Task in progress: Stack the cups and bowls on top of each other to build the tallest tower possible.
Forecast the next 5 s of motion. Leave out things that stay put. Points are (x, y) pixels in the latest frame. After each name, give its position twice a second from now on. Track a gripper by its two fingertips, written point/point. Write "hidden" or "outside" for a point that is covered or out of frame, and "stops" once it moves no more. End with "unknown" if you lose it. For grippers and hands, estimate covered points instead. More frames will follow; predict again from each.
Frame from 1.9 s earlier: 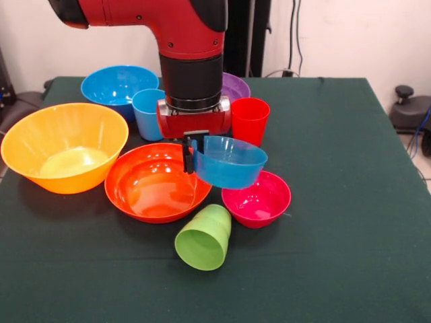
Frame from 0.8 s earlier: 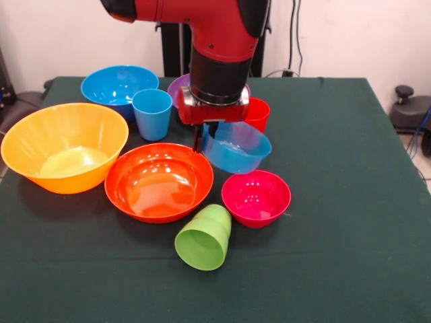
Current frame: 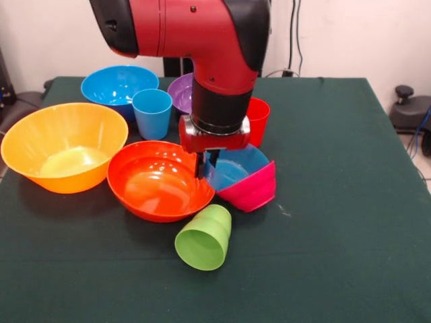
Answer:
translucent blue bowl: (236, 171) (240, 175) (253, 153) (249, 118) (259, 135) (281, 160) (283, 164) (282, 166) (282, 167) (282, 167) (277, 164)
pink bowl: (249, 187) (255, 190) (271, 205) (271, 205) (271, 205) (271, 205) (279, 203) (279, 199) (279, 199) (279, 201) (275, 207)
gripper: (207, 177)/(207, 177) (212, 186)/(212, 186) (220, 161)/(220, 161) (212, 123)/(212, 123) (222, 139)/(222, 139) (246, 165)/(246, 165) (252, 175)/(252, 175) (251, 175)/(251, 175) (251, 176)/(251, 176) (251, 176)/(251, 176) (246, 172)/(246, 172)

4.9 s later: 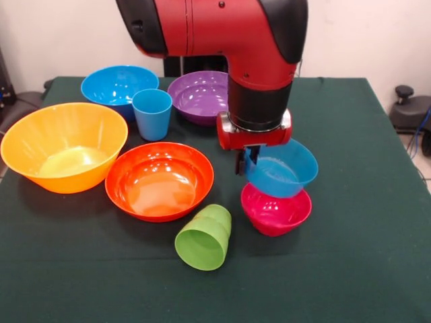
translucent blue bowl: (281, 167) (262, 153) (249, 148) (239, 151) (246, 160) (259, 167) (265, 170) (273, 173) (288, 176) (297, 178) (294, 178)
gripper: (248, 174)/(248, 174) (230, 158)/(230, 158) (217, 149)/(217, 149) (200, 152)/(200, 152) (207, 164)/(207, 164) (225, 170)/(225, 170) (228, 174)/(228, 174) (234, 178)/(234, 178) (251, 180)/(251, 180) (260, 184)/(260, 184) (257, 183)/(257, 183)

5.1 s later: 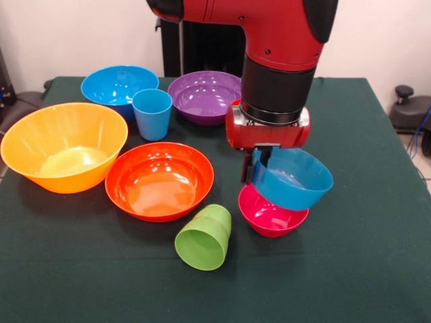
translucent blue bowl: (292, 178) (278, 192) (278, 192) (278, 192) (281, 192) stops
gripper: (255, 182)/(255, 182) (267, 182)/(239, 182) (267, 182)/(239, 182) (268, 185)/(240, 185) (270, 199)/(244, 200) (269, 203)/(244, 204) (268, 199)/(243, 200) (278, 156)/(251, 157) (282, 142)/(254, 143) (287, 152)/(261, 153) (291, 160)/(266, 161)

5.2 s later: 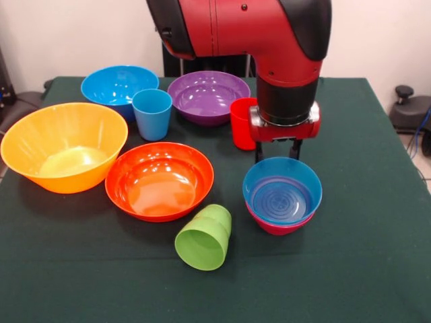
gripper: (292, 163)/(267, 165) (292, 166)/(268, 168) (292, 166)/(268, 168) (292, 163)/(267, 165) (292, 160)/(266, 162) (290, 158)/(264, 160) (289, 156)/(262, 158) (288, 154)/(261, 156) (288, 155)/(261, 157) (288, 157)/(262, 159) (288, 159)/(262, 161)

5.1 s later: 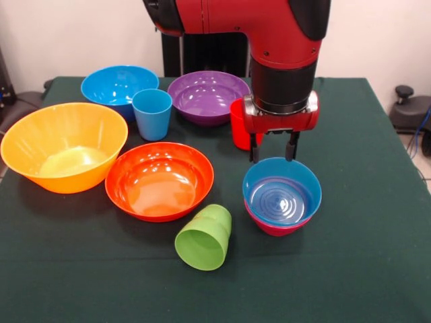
gripper: (288, 159)/(262, 161) (289, 163)/(263, 164) (288, 165)/(262, 166) (288, 167)/(263, 169) (288, 167)/(263, 169) (287, 162)/(261, 163) (283, 153)/(255, 154) (220, 163)/(190, 162) (134, 163)/(104, 159) (144, 174)/(114, 172) (180, 190)/(150, 190)

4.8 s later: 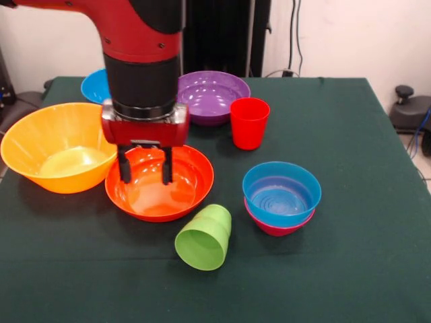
translucent blue bowl: (281, 194) (281, 194) (281, 194) (281, 194) (281, 194) (281, 194) (281, 194) (281, 194) (287, 193) stops
green cup: (204, 238) (204, 238) (204, 238) (204, 238) (204, 238) (204, 238) (205, 238) (215, 237) (235, 238) (244, 239) (242, 240)
gripper: (161, 181)/(131, 180) (187, 198)/(158, 198) (232, 207)/(203, 215) (269, 128)/(253, 151) (236, 135)/(232, 160) (189, 166)/(184, 192) (157, 188)/(146, 215) (181, 200)/(173, 226) (221, 209)/(216, 235) (231, 211)/(226, 237) (228, 211)/(223, 237)

